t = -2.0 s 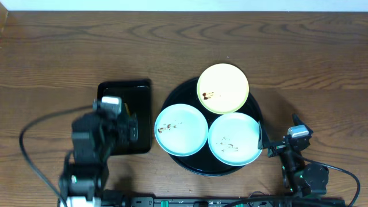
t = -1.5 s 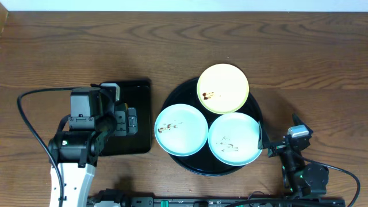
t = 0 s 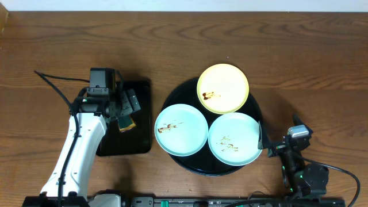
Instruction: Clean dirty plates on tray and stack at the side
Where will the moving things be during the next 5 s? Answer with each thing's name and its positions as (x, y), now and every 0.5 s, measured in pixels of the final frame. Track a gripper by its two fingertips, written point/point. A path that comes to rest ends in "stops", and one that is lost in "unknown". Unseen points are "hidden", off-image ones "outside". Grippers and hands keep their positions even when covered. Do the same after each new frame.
robot's left gripper: (106, 112)/(133, 101) (109, 120)/(133, 109) (119, 119)/(136, 111) (119, 117)/(132, 111) (122, 114)/(123, 114) (121, 117)/(122, 116) (115, 110)/(116, 110) (120, 118)/(121, 117) (121, 118)/(122, 118) (116, 115)/(117, 115) (118, 116)/(119, 116)
robot's right gripper: (259, 122)/(290, 115) (259, 122)/(290, 115) (259, 122)/(290, 115) (259, 122)/(290, 115) (259, 122)/(290, 115) (259, 122)/(290, 115) (259, 122)/(290, 115) (259, 122)/(290, 115) (259, 121)/(290, 115) (258, 126)/(289, 117) (249, 123)/(273, 124)

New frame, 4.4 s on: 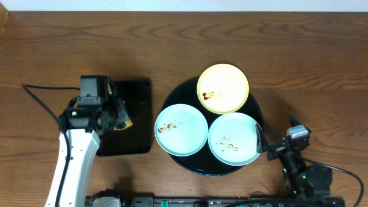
green and yellow sponge: (121, 116) (122, 117) (128, 118) (144, 117) (159, 114) (159, 114) (159, 114) (159, 114) (172, 117) (201, 126) (214, 131)
robot's left gripper: (117, 114)/(117, 114) (117, 116)/(118, 116) (126, 116)/(127, 115) (143, 115)/(144, 115) (157, 112)/(158, 112) (157, 112)/(158, 112) (157, 112)/(158, 112) (157, 112)/(158, 112) (168, 114)/(169, 114) (200, 123)/(201, 124) (213, 131)/(214, 131)
robot's right gripper: (256, 125)/(286, 116) (254, 124)/(281, 120) (230, 131)/(252, 134) (218, 123)/(241, 116) (209, 126)/(231, 121) (196, 128)/(215, 124) (196, 123)/(212, 117) (215, 126)/(233, 125) (244, 140)/(263, 145) (243, 161)/(262, 168) (249, 146)/(267, 153)

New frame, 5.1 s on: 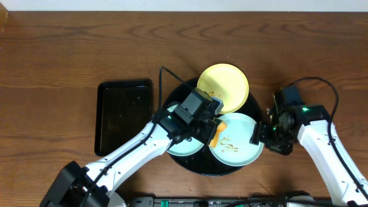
green and yellow sponge: (216, 132) (218, 133) (222, 136) (227, 138) (243, 145) (242, 146) (235, 145) (231, 144) stops
light blue plate: (181, 130) (180, 129) (176, 125) (176, 125) (176, 125) (176, 121) (176, 116) (175, 113) (175, 111) stops
light blue plate: (236, 139) (235, 139) (229, 138) (229, 138) (230, 139) (228, 139) (227, 138) (225, 137) stops
robot's left gripper: (214, 130)/(215, 131) (215, 130)/(216, 131) (220, 133)/(221, 134) (225, 133)/(226, 134) (247, 141)/(248, 141) (241, 145)/(242, 145) (233, 145)/(234, 145) (227, 141)/(228, 141) stops
robot's right gripper: (250, 141)/(268, 148) (249, 148)/(261, 154) (253, 149)/(253, 149) (253, 149)/(253, 149) (253, 150)/(253, 150) (254, 151)/(254, 151) (255, 152)/(255, 152) (253, 150)/(257, 152) (249, 138)/(258, 144) (249, 132)/(260, 139) (248, 121)/(255, 125)

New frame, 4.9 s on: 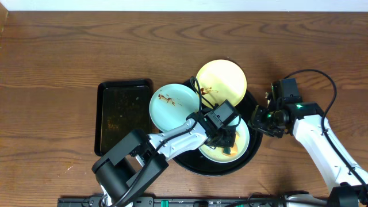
green and yellow sponge: (231, 144) (231, 144) (230, 144) (226, 143) (210, 137) (218, 135) (236, 143) (227, 129) (220, 121) (210, 118) (204, 116)
yellow plate: (221, 84) (221, 84) (222, 84) (223, 83) (226, 79) stops
light blue plate: (175, 109) (175, 109) (175, 107) (175, 104) (175, 97) stops
light blue plate: (223, 137) (223, 137) (222, 136) (220, 134) (219, 129) stops
robot's left gripper: (228, 142)/(229, 142) (228, 142)/(229, 142) (228, 142)/(229, 142) (222, 142)/(223, 142) (206, 135)/(207, 135) (216, 132)/(217, 133) (235, 139)/(236, 139) (224, 125)/(225, 125) (218, 119)/(219, 119) (204, 115)/(204, 115) (198, 111)/(199, 111)
robot's right gripper: (249, 123)/(255, 126) (238, 126)/(247, 129) (242, 131)/(242, 131) (242, 134)/(242, 134) (241, 136)/(241, 136) (240, 137)/(240, 137) (240, 139)/(240, 139) (240, 141)/(240, 141) stops

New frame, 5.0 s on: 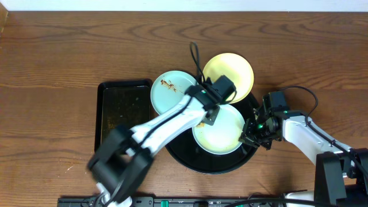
green and yellow sponge: (204, 116) hidden hidden hidden hidden hidden (156, 97) stops
yellow plate: (228, 78) (228, 78) (231, 69) (233, 64) stops
light blue plate: (177, 96) (179, 98) (182, 100) stops
light blue plate: (219, 129) (222, 132) (235, 131) (243, 135) (249, 137) (249, 137) (249, 136) (249, 136) (249, 136) (246, 134) (242, 130)
robot's left gripper: (198, 111)/(199, 111) (185, 95)/(186, 95) (151, 90)/(152, 90) (150, 90)/(152, 90) (150, 91)/(152, 91) (146, 93)/(147, 93) stops
robot's right gripper: (241, 142)/(241, 142) (245, 144)/(245, 144) (263, 132)/(263, 132) (270, 139)/(270, 139) (280, 122)/(280, 122) (261, 147)/(279, 156) (254, 152)/(269, 165) (255, 148)/(268, 164) (256, 143)/(266, 158) (259, 149)/(259, 149) (260, 149)/(260, 149)

